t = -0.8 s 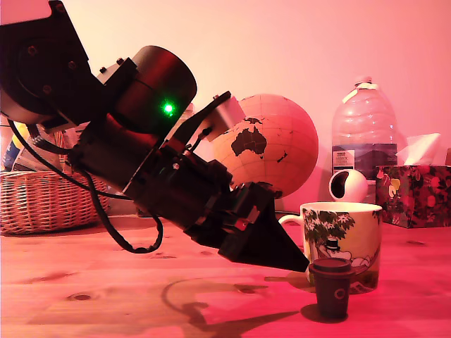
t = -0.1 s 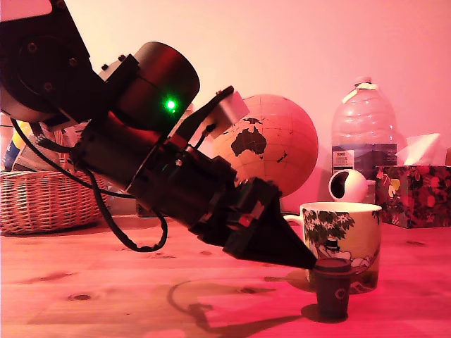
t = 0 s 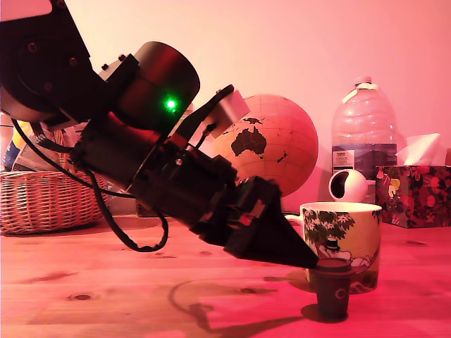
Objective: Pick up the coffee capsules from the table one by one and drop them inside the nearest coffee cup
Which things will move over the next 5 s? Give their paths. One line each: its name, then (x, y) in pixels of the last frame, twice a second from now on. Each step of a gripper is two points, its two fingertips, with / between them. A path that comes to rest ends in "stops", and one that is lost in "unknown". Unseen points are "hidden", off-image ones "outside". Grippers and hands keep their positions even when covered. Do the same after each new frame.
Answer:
dark cup-shaped coffee capsule: (332, 289) (332, 289) (332, 289) (332, 289) (332, 289) (334, 289) (335, 289) (325, 255) (313, 215) (308, 171) (317, 151)
gripper: (285, 254)/(316, 260) (305, 259)/(340, 266) (308, 253)/(342, 261) (317, 273)/(352, 285) (345, 264)/(383, 272) (339, 286)/(372, 295) (343, 282)/(364, 289) (333, 270)/(354, 274) (324, 211)/(344, 208) (313, 176)/(333, 173) (318, 147)/(337, 142)

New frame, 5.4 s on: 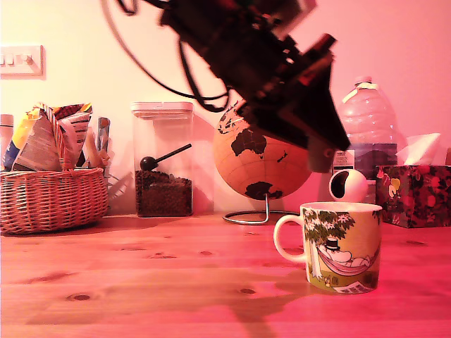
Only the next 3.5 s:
dark cup-shaped coffee capsule: (322, 149) (329, 187) (330, 194) (330, 194) hidden hidden hidden hidden
gripper: (328, 151)/(347, 146) (335, 195)/(354, 194) (334, 198)/(353, 198) (327, 194)/(355, 196) (318, 191)/(364, 192) (275, 119)/(288, 112) (230, 104)/(230, 104) unknown

